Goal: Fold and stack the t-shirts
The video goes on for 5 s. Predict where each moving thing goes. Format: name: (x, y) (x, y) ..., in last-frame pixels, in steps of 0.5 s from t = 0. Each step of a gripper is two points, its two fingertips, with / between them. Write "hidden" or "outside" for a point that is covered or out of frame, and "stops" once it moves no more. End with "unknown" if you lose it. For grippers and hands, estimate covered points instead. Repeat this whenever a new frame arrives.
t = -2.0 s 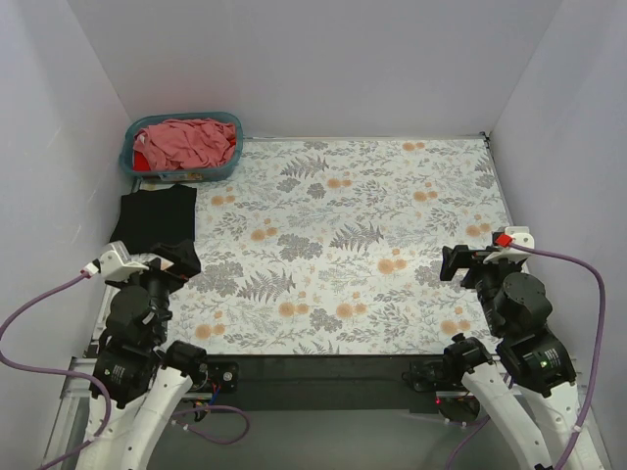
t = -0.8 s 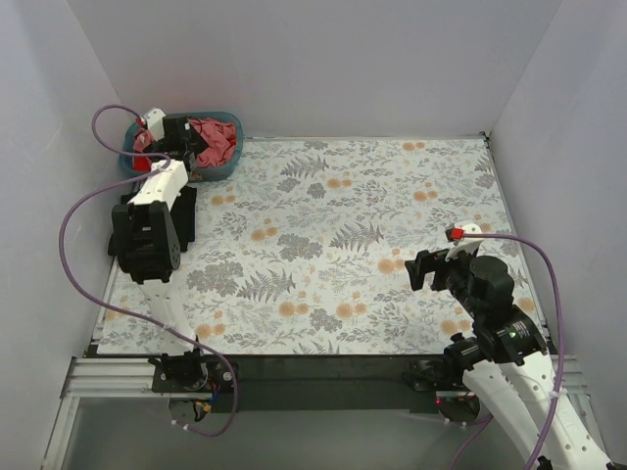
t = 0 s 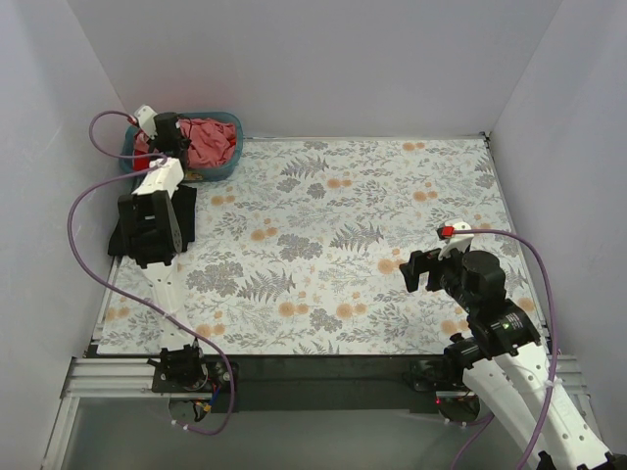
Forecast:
pink t-shirt: (186, 143) (196, 106) (199, 176) (276, 238) (349, 249) (349, 249) (349, 249) (349, 249) (348, 244) (353, 220) (343, 252)
robot's left gripper: (174, 143)/(177, 140) (167, 73)/(171, 71) (160, 105)/(166, 104) (292, 176)/(296, 176) (376, 259)/(398, 279) (285, 252)/(310, 248) (278, 273)/(304, 268) (290, 270)/(300, 269) (278, 250)/(280, 250) (237, 238)/(245, 233) (230, 254)/(253, 240)
robot's right gripper: (401, 264)/(432, 255) (401, 264)/(432, 253) (401, 263)/(432, 252) (398, 265)/(428, 253) (405, 258)/(437, 250) (392, 263)/(417, 259) (367, 277)/(388, 272) (370, 272)/(385, 269) (393, 254)/(393, 254) (461, 223)/(462, 224) (422, 252)/(440, 257)

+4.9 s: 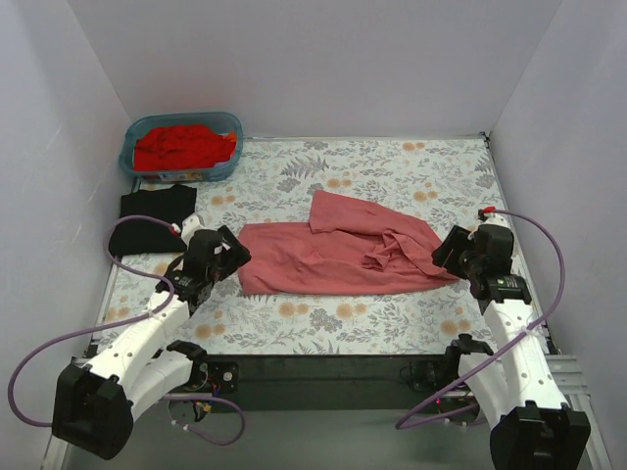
pink t-shirt: (343, 252) (343, 252) (343, 252) (343, 252) (343, 252) (343, 252) (341, 250) (339, 250) (336, 269) (335, 275) (336, 276)
robot's left gripper: (225, 266)/(247, 250) (240, 255)/(266, 246) (242, 250)/(268, 245) (248, 243)/(269, 239) (251, 237)/(272, 233) (262, 236)/(265, 235) (249, 216)/(251, 215) (215, 268)/(219, 264) (216, 269)/(231, 257) (260, 255)/(270, 251) (261, 273)/(268, 270)
robot's right gripper: (434, 253)/(453, 261) (383, 254)/(400, 252) (360, 253)/(380, 244) (369, 257)/(379, 252) (373, 256)/(373, 256) (373, 256)/(373, 256) (394, 240)/(394, 240) (438, 290)/(441, 291) (419, 284)/(435, 285) (397, 234)/(401, 234) (392, 227)/(395, 227)

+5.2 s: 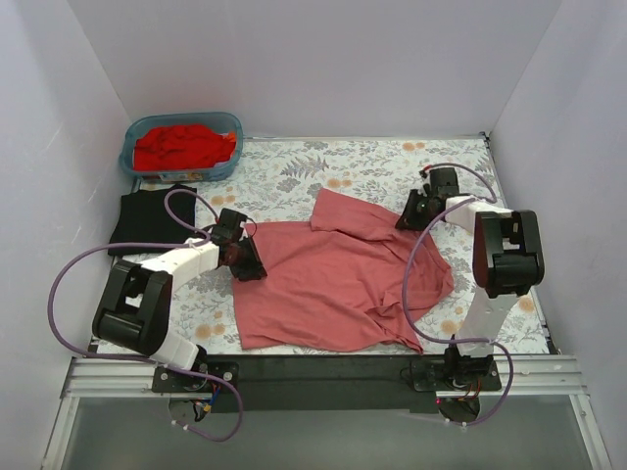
pink t-shirt: (336, 276) (355, 276) (362, 276) (362, 276) (358, 258) (354, 231) (356, 220) stops
robot's left gripper: (259, 277)/(266, 274) (256, 292)/(262, 288) (253, 274)/(266, 266) (249, 249)/(270, 239) (269, 232)/(271, 231) (255, 182)/(270, 174) (254, 204)/(275, 197) (261, 270)/(277, 267) (258, 279)/(267, 277) stops
robot's right gripper: (398, 226)/(401, 227) (462, 231)/(465, 233) (430, 217)/(436, 220) (389, 231)/(394, 233) (386, 225)/(391, 226) (384, 168)/(393, 170) (399, 191)/(412, 192) (363, 248)/(377, 244) (370, 242)/(389, 237) (389, 247)/(407, 246) (432, 265)/(432, 265)

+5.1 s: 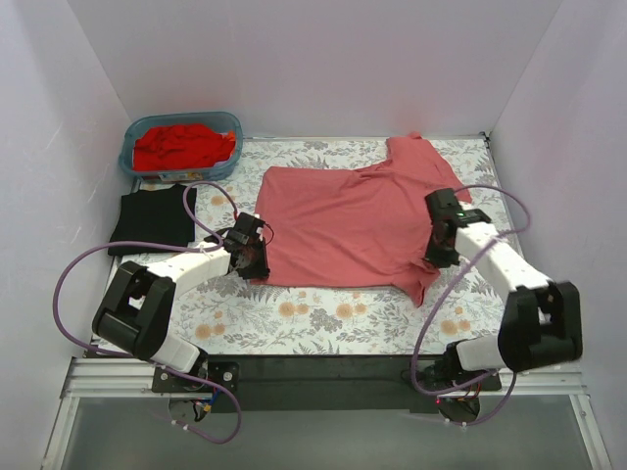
pink t-shirt: (360, 220) (368, 226) (368, 226) (368, 226) (369, 226) (373, 225) (376, 224) (376, 224) (372, 226) stops
robot's left gripper: (262, 276)/(269, 275) (263, 276)/(269, 275) (263, 275)/(269, 274) (264, 274)/(268, 273) (264, 273)/(268, 273) (265, 273)/(269, 272) (265, 272)/(269, 272) (264, 272)/(269, 271) (255, 273)/(260, 272) (247, 282)/(257, 278) (261, 258)/(270, 255)
robot's right gripper: (438, 265)/(438, 265) (480, 275)/(493, 286) (455, 251)/(460, 255) (465, 248)/(472, 254) (460, 255)/(464, 259) (496, 239)/(500, 240) (474, 237)/(488, 245) (433, 273)/(446, 280) (427, 277)/(440, 282) (438, 275)/(454, 282) (429, 260)/(444, 266)

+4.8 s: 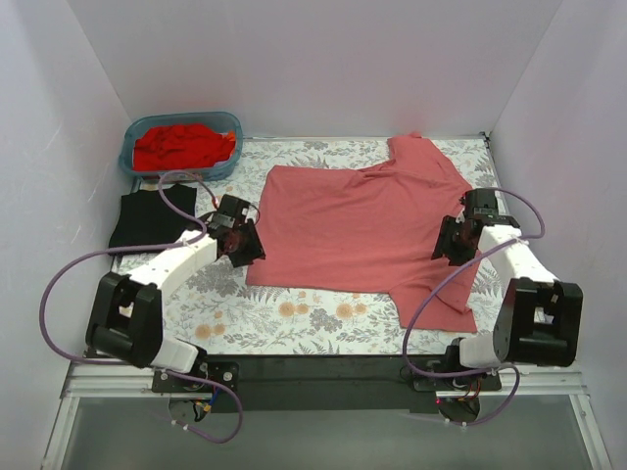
pink t-shirt: (370, 228) (370, 225) (371, 211) stops
robot's left gripper: (252, 262)/(264, 258) (261, 257)/(268, 254) (262, 233)/(274, 226) (239, 250)/(258, 241) (243, 260)/(258, 255) (248, 260)/(251, 259) stops
robot's right gripper: (433, 257)/(449, 263) (428, 257)/(442, 262) (419, 214)/(433, 218) (433, 238)/(456, 244) (433, 252)/(457, 257) (445, 262)/(469, 268) (452, 279)/(470, 287) (454, 289)/(466, 294) (457, 287)/(471, 293) (457, 283)/(470, 290) (459, 285)/(465, 288)

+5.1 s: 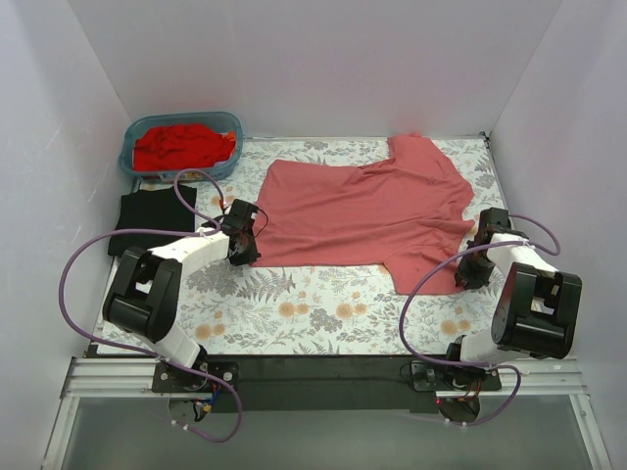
pink t-shirt: (369, 212) (373, 205) (374, 200) (359, 221) (343, 242) (337, 245) (336, 244) (335, 247) (335, 250) stops
robot's left gripper: (249, 261)/(251, 261) (247, 255)/(250, 254) (221, 130)/(224, 129) (114, 114)/(117, 113) (224, 114)/(227, 113) (242, 178)/(244, 177) (243, 170)/(246, 170) (235, 158)/(237, 157) (234, 176)/(236, 176) (233, 179)/(235, 178) (233, 195)/(235, 194)
robot's right gripper: (459, 285)/(464, 287) (465, 275)/(465, 275) (554, 146)/(554, 146) outside (520, 88)/(520, 88) (441, 163)/(441, 163) (442, 162)/(442, 162) (444, 173)/(444, 173) (438, 199)/(438, 199) (436, 203)/(436, 203) (434, 223)/(434, 223)

